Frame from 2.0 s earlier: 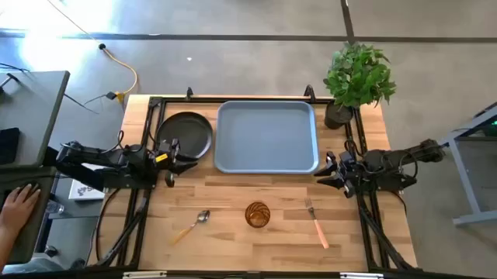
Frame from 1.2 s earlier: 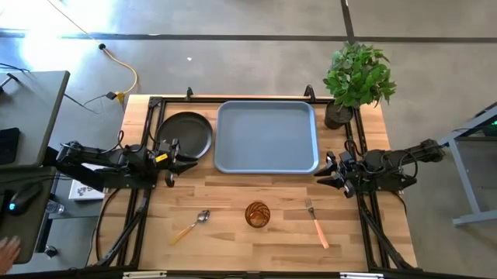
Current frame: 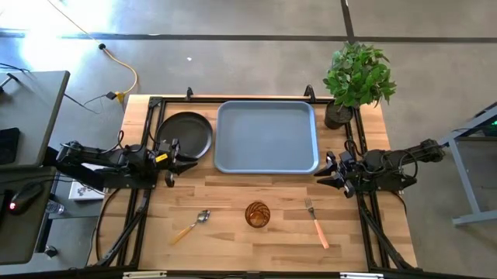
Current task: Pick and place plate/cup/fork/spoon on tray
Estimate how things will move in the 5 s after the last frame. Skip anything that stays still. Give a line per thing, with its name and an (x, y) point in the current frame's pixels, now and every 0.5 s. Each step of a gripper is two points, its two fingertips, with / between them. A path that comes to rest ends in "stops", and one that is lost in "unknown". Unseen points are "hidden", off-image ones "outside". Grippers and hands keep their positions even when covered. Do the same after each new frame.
robot's left gripper: (198, 161)/(198, 164) (198, 161)/(198, 164) (198, 161)/(198, 164) (198, 161)/(198, 164) (198, 155)/(198, 158) (195, 145)/(195, 147) (194, 143)/(194, 145) (192, 139)/(193, 142) (181, 125)/(181, 130) (197, 120)/(199, 126) (225, 128)/(228, 134)
robot's right gripper: (317, 181)/(314, 176) (317, 181)/(314, 176) (317, 181)/(314, 176) (317, 181)/(314, 176) (317, 181)/(314, 176) (317, 181)/(314, 176) (317, 181)/(314, 175) (317, 181)/(314, 175) (316, 170)/(314, 165) (320, 165)/(317, 159) (320, 164)/(318, 159)

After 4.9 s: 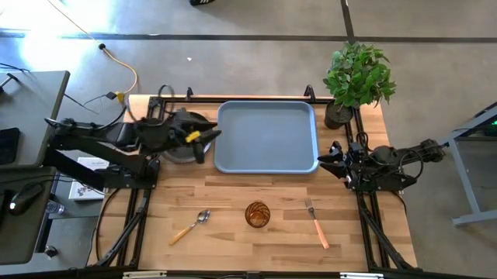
amber glass cup: (257, 215) (257, 215) (257, 215) (257, 215) (257, 215) (257, 215) (257, 214) (256, 214) (256, 213) (256, 206) (258, 174)
robot's left gripper: (219, 124)/(222, 131) (240, 142)/(242, 149) (248, 158)/(250, 165) (252, 176)/(254, 182) (250, 192)/(251, 199) (250, 195)/(251, 201) (252, 201)/(254, 207) (253, 202)/(255, 208) (253, 201)/(254, 203) (255, 198)/(255, 198) (258, 162)/(258, 162)

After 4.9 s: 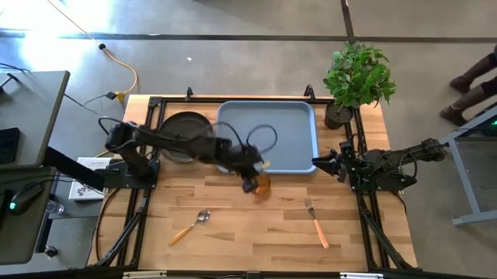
amber glass cup: (259, 184) (255, 130) (242, 108) (231, 104) (231, 112) stops
robot's left gripper: (258, 172)/(258, 172) (249, 121)/(249, 121) (236, 99)/(236, 99) (225, 96)/(225, 97) (226, 104)/(226, 104) (227, 106)/(228, 106) (226, 106)/(229, 107) (229, 100)/(231, 102) (232, 86)/(234, 88) (229, 92)/(231, 94) (227, 107)/(230, 110)
robot's right gripper: (313, 163)/(312, 160) (313, 161)/(312, 158) (314, 152)/(314, 149) (314, 151)/(315, 148) (314, 151)/(315, 148) (314, 151)/(315, 149) (314, 151)/(315, 149) (314, 152)/(315, 149) (314, 153)/(314, 150) (327, 148)/(324, 145) (327, 150)/(326, 146)

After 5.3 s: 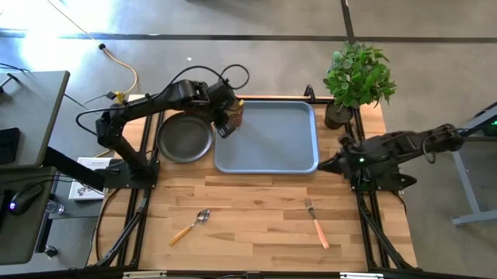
fork with peach handle: (317, 223) (317, 223) (317, 223) (317, 223) (317, 223) (318, 223) (315, 217) (304, 189) (293, 162) (290, 142) (300, 135)
robot's left gripper: (223, 118)/(225, 121) (220, 125)/(222, 128) (215, 134)/(217, 138) stops
robot's right gripper: (317, 169)/(318, 167) (311, 199)/(315, 198) (316, 215)/(322, 214) (318, 222)/(324, 221) (315, 224)/(321, 222) (318, 223)/(319, 222) (314, 220)/(314, 220) (295, 206)/(296, 206) (283, 168)/(284, 168) (294, 130)/(295, 130) (303, 134)/(304, 134)

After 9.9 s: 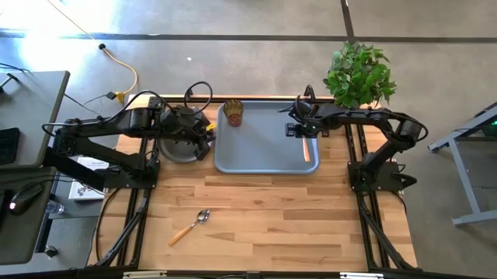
spoon with orange handle: (190, 227) (190, 227) (190, 227) (190, 227) (190, 227) (190, 227) (190, 227) (191, 228) (191, 227) (211, 217) (233, 201)
robot's left gripper: (214, 134)/(215, 137) (211, 137)/(214, 141) (197, 170)/(200, 176) (188, 193)/(192, 198) (184, 208)/(188, 214) (186, 222)/(190, 227) (186, 224)/(191, 230) (185, 224)/(189, 228) (188, 225)/(189, 226) (208, 219)/(209, 220) (238, 196)/(239, 197)
robot's right gripper: (298, 136)/(303, 136) (283, 137)/(288, 137) (268, 144)/(273, 143) (264, 147)/(269, 146) (264, 148)/(269, 146) (265, 148)/(269, 146) (265, 148)/(270, 146) (265, 148)/(270, 146) (265, 148)/(270, 146) (264, 148)/(268, 146) (275, 131)/(279, 129)

